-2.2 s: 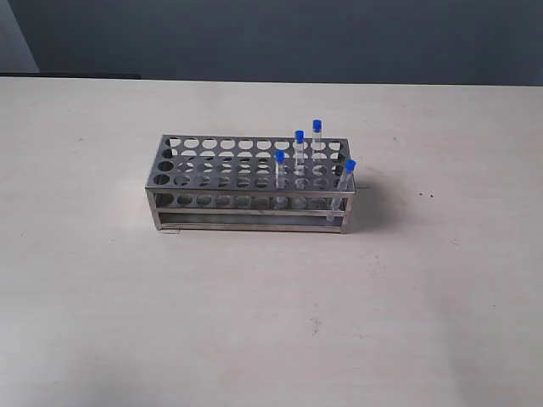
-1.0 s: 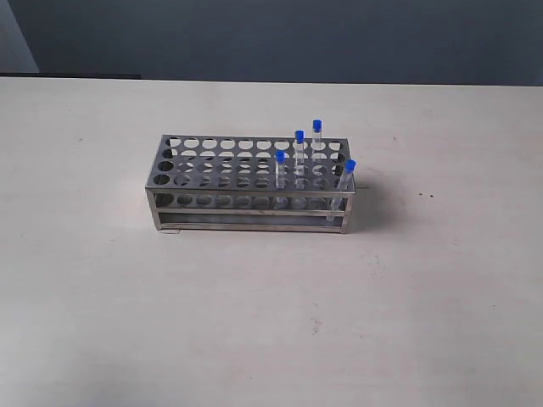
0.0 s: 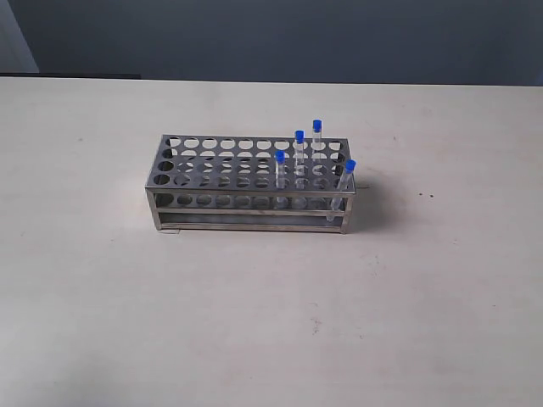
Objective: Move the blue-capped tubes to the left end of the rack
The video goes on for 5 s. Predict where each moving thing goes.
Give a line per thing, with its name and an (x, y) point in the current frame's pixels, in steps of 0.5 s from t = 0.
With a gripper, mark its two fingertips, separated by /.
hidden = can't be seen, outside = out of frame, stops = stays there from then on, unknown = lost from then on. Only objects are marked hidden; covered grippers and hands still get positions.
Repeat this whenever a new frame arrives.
blue-capped test tube: (280, 180) (280, 180) (280, 179) (281, 179) (280, 167) (262, 118) (205, 105) (173, 120) (173, 137) (171, 135) (169, 134)
robot's right gripper: outside outside (271, 117)/(276, 113) (270, 159)/(291, 142) (272, 148)/(281, 142) (257, 96)/(267, 90) (187, 81)/(197, 76) (158, 100)/(167, 95) (162, 122)/(170, 117) (158, 118)/(167, 113) (151, 107)/(160, 102)

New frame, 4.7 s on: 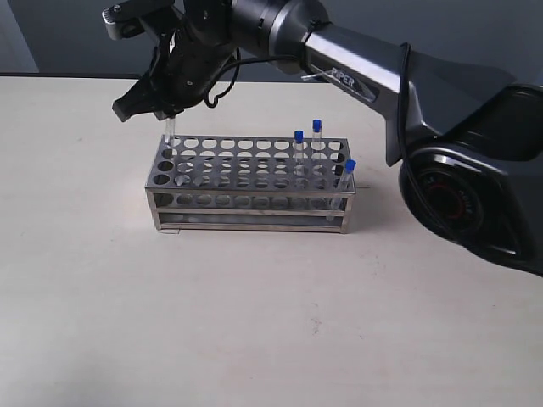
blue-capped test tube: (171, 133) (168, 134) (174, 151) stops
blue-capped test tube: (300, 159) (300, 159) (300, 159) (300, 159) (300, 159) (300, 159) (299, 149) (299, 136) (247, 112) (198, 113) (173, 133)
robot's right gripper: (157, 115)/(166, 110) (152, 114)/(161, 109) (156, 140)/(178, 128) (174, 110)/(199, 97) (269, 112)/(293, 99) (286, 135)/(309, 122) (287, 149)/(308, 137) (291, 135)/(301, 130) (258, 92)/(269, 87) (173, 103)/(184, 97) (166, 118)/(176, 112)

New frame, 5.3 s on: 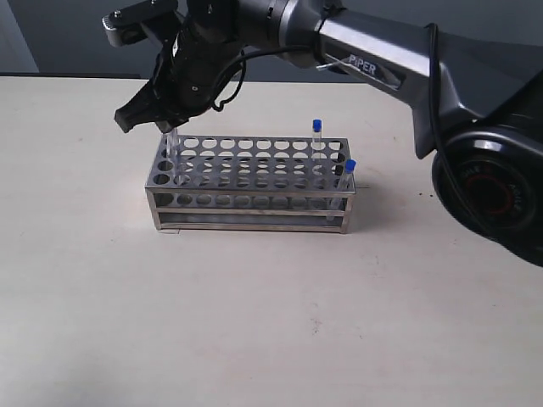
blue-capped test tube: (171, 147) (171, 156) (171, 156) (171, 158) (171, 161) stops
blue-capped test tube: (316, 147) (316, 147) (316, 147) (316, 147) (316, 147) (316, 147) (316, 147) (316, 147) (316, 132) (279, 107) (211, 107)
robot's right gripper: (162, 127)/(172, 121) (157, 139)/(167, 134) (155, 141)/(166, 135) (157, 144)/(168, 139) (155, 154)/(190, 135) (251, 91)/(286, 68) (306, 128)/(339, 108) (310, 133)/(320, 128) (310, 118)/(320, 113) (302, 74)/(313, 68) (152, 94)/(163, 87)

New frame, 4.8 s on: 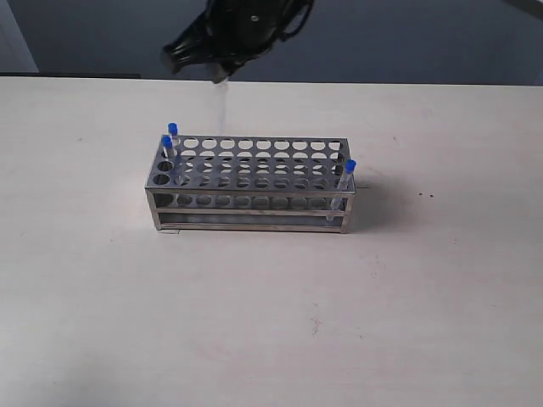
blue-capped test tube: (221, 102) (194, 116) (167, 130) (162, 134) (163, 143) (166, 162) (169, 173) stops
robot's right gripper: (213, 76)/(225, 70) (149, 114)/(159, 106) (150, 113)/(160, 105) (147, 114)/(157, 106) (149, 117)/(159, 109) (154, 148)/(164, 141) (151, 164)/(170, 149) (147, 135)/(167, 122) (167, 110)/(188, 96) (294, 101)/(315, 89) (343, 161)/(365, 150)

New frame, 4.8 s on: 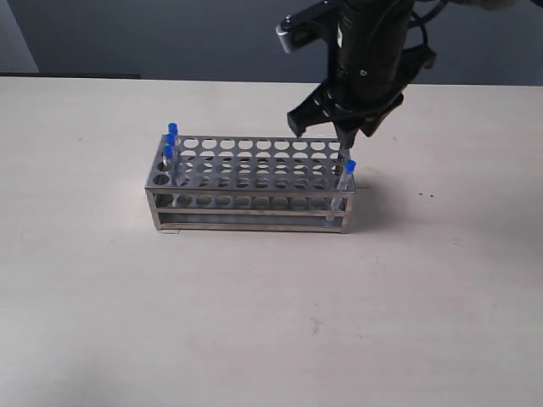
blue-capped test tube: (340, 190) (340, 190) (340, 190) (340, 190) (344, 157) (263, 117) (193, 134) (168, 158) (166, 173) (165, 181) (165, 182)
robot's right gripper: (345, 146)/(367, 133) (335, 162)/(357, 152) (341, 167)/(362, 158) (334, 182)/(355, 173) (337, 149)/(348, 145) (272, 94)/(283, 90) (154, 111)/(165, 106) (158, 142)/(168, 137) (155, 158)/(165, 153) (147, 168)/(159, 162) (141, 172)/(170, 158)

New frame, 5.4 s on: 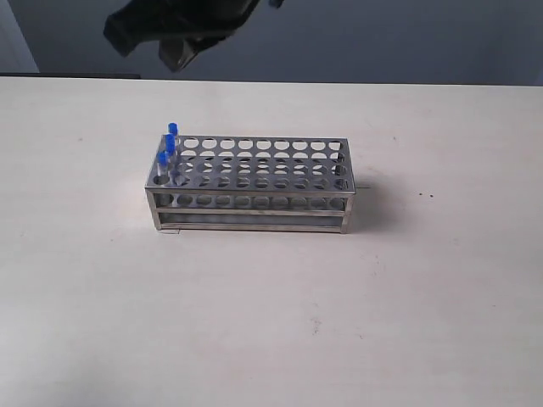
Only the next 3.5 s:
robot's right gripper: (167, 59)/(171, 57) outside outside outside outside stops

